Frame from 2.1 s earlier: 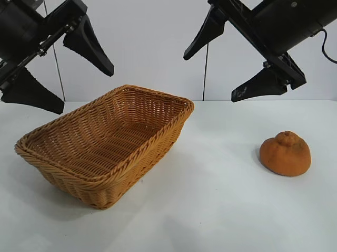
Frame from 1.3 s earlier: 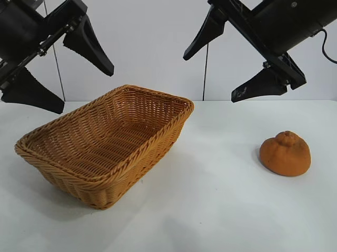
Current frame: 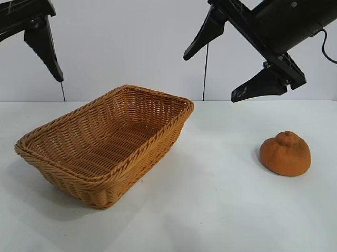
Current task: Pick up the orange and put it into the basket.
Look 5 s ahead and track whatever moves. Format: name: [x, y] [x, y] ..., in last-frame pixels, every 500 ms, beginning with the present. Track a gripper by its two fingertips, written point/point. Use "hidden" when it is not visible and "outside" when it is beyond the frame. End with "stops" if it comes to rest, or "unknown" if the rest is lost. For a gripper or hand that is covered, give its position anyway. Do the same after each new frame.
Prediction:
brown wicker basket: [105, 145] [105, 145] [105, 145] [107, 146] [118, 148] [116, 130] [119, 109] [125, 120] [128, 125] [136, 148] [136, 151]
left gripper: [61, 81]/[0, 102] [62, 86]/[2, 125] [72, 125]/[14, 175] [81, 171]/[37, 212] [65, 177]/[59, 193] [56, 148]/[50, 164] [55, 117]/[48, 131] [64, 125]/[52, 132] [69, 128]/[55, 132] [76, 154]/[63, 157] [82, 139]/[44, 143]
right gripper: [185, 58]/[233, 100] [185, 58]/[233, 100] [184, 59]/[232, 101] [184, 60]/[232, 102] [183, 62]/[232, 104] [183, 62]/[232, 104] stops

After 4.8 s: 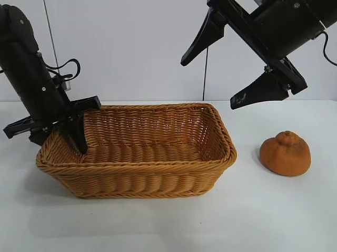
left gripper: [84, 153]/[52, 156] [79, 118]/[34, 123] [42, 96]/[0, 100] [15, 86]/[0, 90] outside outside outside outside outside outside outside
right gripper: [182, 65]/[232, 107] [182, 65]/[232, 107] [183, 66]/[233, 108] [183, 67]/[233, 109] [183, 67]/[233, 109] [183, 67]/[233, 109] [183, 68]/[233, 110] [203, 84]/[260, 115] [247, 91]/[301, 108] [290, 93]/[336, 102] [273, 130]/[325, 143]

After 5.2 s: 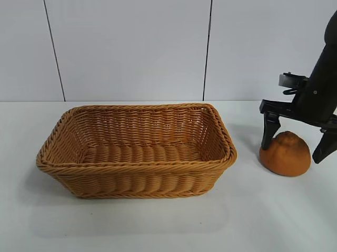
orange with knobbed top: [285, 154] [276, 128] [256, 79] [187, 88] [145, 136] [147, 152] stops
right gripper: [264, 149]/[316, 162] [272, 127]/[290, 125] [253, 78]/[270, 73] [184, 88]/[200, 81] [136, 134]/[157, 128] [133, 132]/[181, 132] [175, 94]/[224, 96] [238, 67]/[288, 72] outside outside outside

